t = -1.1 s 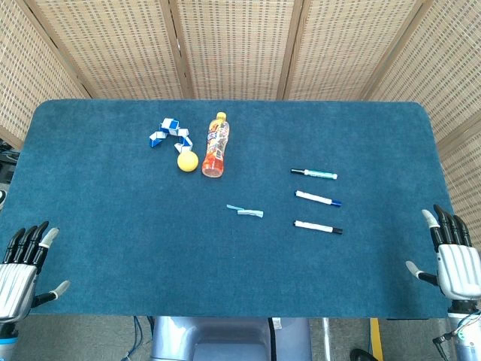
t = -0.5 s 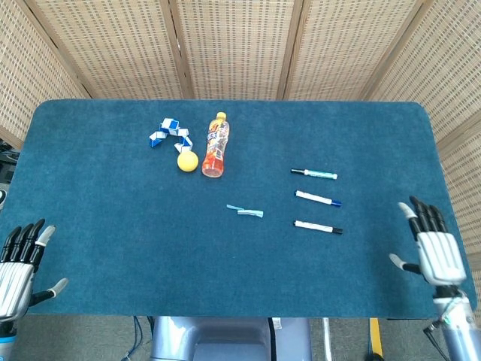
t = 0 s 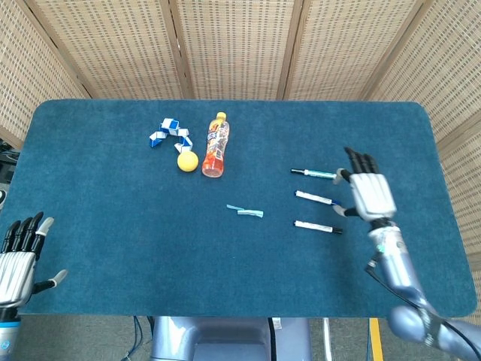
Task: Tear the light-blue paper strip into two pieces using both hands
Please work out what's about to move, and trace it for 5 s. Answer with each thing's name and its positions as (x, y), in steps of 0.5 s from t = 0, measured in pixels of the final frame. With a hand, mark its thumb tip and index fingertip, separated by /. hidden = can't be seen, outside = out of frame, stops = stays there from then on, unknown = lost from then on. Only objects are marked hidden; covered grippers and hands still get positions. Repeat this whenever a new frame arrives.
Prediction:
short light-blue paper strip: (235, 208) (235, 208) (235, 208) (235, 208) (235, 208) (235, 208) (235, 205) (235, 201) (234, 197) (230, 197) (227, 199)
long light-blue paper strip: (250, 213) (250, 213) (250, 213) (250, 213) (250, 213) (250, 213) (250, 209) (251, 202) (251, 200) (248, 201) (245, 202)
left hand: (65, 272)/(52, 219) (67, 269)/(53, 217) (68, 270)/(55, 217) (69, 270)/(56, 217) (67, 270)/(55, 217) (67, 270)/(55, 217) (67, 265)/(55, 212) (90, 235)/(86, 191) (149, 203)/(156, 174) (195, 203)/(202, 177) (211, 203)/(216, 183)
right hand: (334, 207)/(335, 182) (287, 208)/(286, 190) (268, 216)/(267, 202) (261, 219)/(259, 206) (258, 217)/(256, 207) (257, 215)/(256, 209) (257, 211)/(255, 205) (259, 202)/(257, 197) (259, 200)/(257, 194) (255, 201)/(254, 196) (252, 203)/(251, 198)

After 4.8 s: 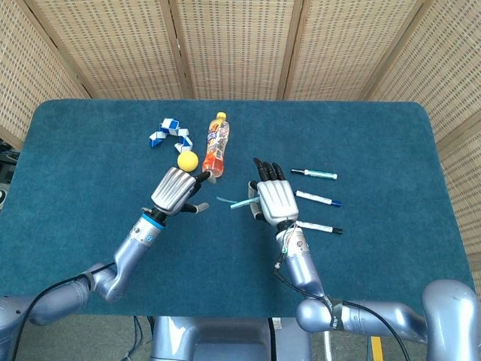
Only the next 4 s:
short light-blue paper strip: (226, 200) (228, 198) (231, 199) (232, 199) (233, 199) (205, 185) (166, 175) (156, 181) (155, 187)
long light-blue paper strip: (245, 202) (245, 202) (249, 201) (252, 200) (253, 199) (263, 192) (272, 192) (269, 196) (265, 199)
left hand: (207, 205)/(214, 181) (216, 202)/(219, 187) (221, 200)/(223, 191) (224, 200)/(225, 194) (225, 200)/(226, 196) (195, 189)/(196, 184) (156, 179)/(156, 175) (125, 186)/(124, 154) (107, 193)/(106, 140)
right hand: (252, 203)/(251, 198) (252, 203)/(251, 198) (256, 201)/(255, 196) (259, 200)/(258, 195) (260, 200)/(260, 195) (271, 193)/(270, 188) (280, 193)/(279, 188) (286, 197)/(286, 164) (290, 199)/(291, 147)

